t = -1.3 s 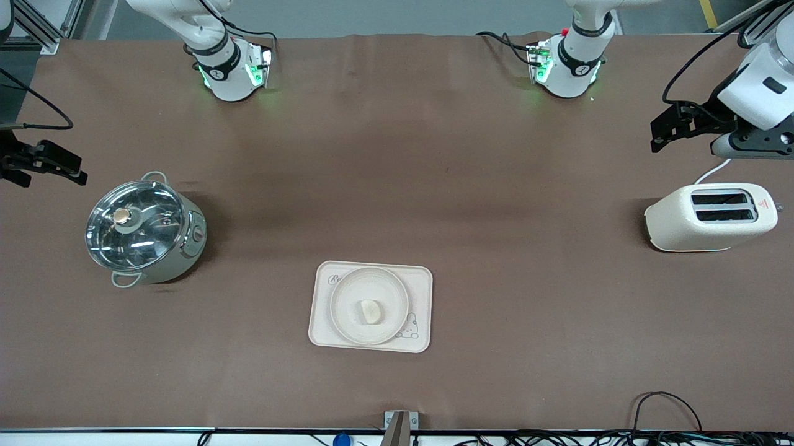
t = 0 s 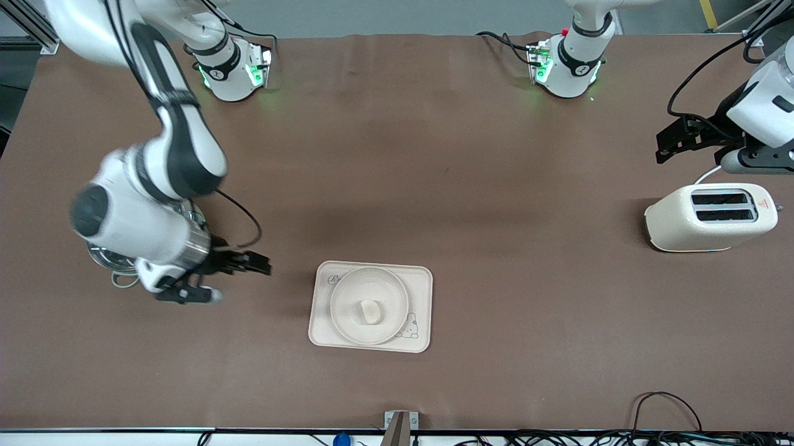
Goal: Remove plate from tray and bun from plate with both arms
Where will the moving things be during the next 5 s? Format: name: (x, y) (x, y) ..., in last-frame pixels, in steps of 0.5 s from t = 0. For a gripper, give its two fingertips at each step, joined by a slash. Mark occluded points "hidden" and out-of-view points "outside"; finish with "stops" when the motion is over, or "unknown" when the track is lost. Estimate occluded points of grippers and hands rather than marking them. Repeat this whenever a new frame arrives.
round cream plate: (368, 305) (368, 305) (368, 305) (375, 299) (383, 278) (385, 227) (384, 220) (382, 213) stops
small pale bun: (370, 311) (370, 311) (370, 311) (377, 306) (387, 285) (390, 234) (389, 226) (387, 219) (387, 219) (387, 219) hidden
robot's left gripper: (659, 160)/(713, 161) (660, 161)/(714, 162) (661, 162)/(714, 163) (661, 162)/(715, 163) (661, 162)/(715, 163) (661, 162)/(715, 163) (661, 162)/(715, 163) (630, 185)/(681, 189) (504, 234)/(545, 234) (414, 240)/(449, 232) (380, 225)/(409, 212)
robot's right gripper: (232, 270)/(267, 270) (306, 299)/(336, 301) (328, 309)/(344, 310) (335, 312)/(337, 313) (345, 288)/(347, 288) (352, 224)/(353, 224) (340, 221)/(353, 217) (288, 210)/(316, 202) (150, 222)/(190, 215) (23, 196)/(72, 196) (17, 183)/(70, 183)

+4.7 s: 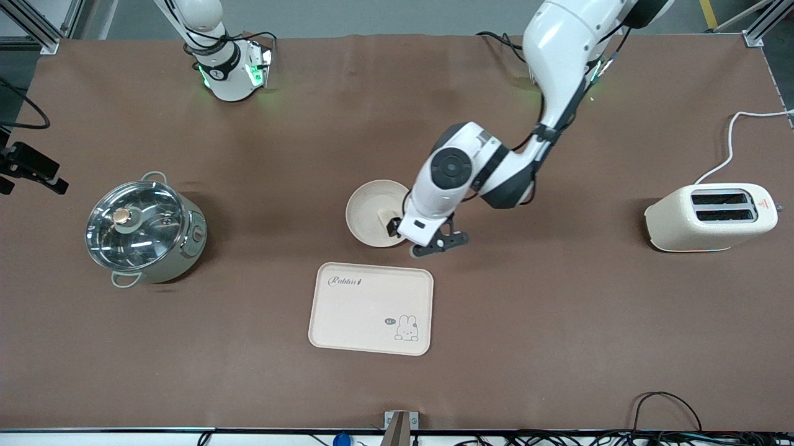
small pale bun: (387, 219) hidden hidden hidden hidden hidden hidden (578, 275) stops
robot's left gripper: (398, 234)/(431, 225) (375, 222)/(402, 210) (375, 225)/(398, 213) (381, 224)/(393, 217) (389, 226)/(400, 219) (501, 260)/(514, 253) (553, 267)/(565, 260) (570, 279)/(582, 272) (567, 294)/(591, 278) (615, 292)/(657, 280) (645, 221)/(699, 216)
robot's right gripper: (14, 190)/(65, 190) (16, 181)/(69, 181) (16, 177)/(75, 175) (0, 166)/(60, 165) (0, 166)/(61, 164) (1, 165)/(61, 163) (1, 165)/(62, 163) (6, 165)/(67, 163) (16, 158)/(74, 155) (21, 148)/(81, 143) (8, 145)/(66, 142)

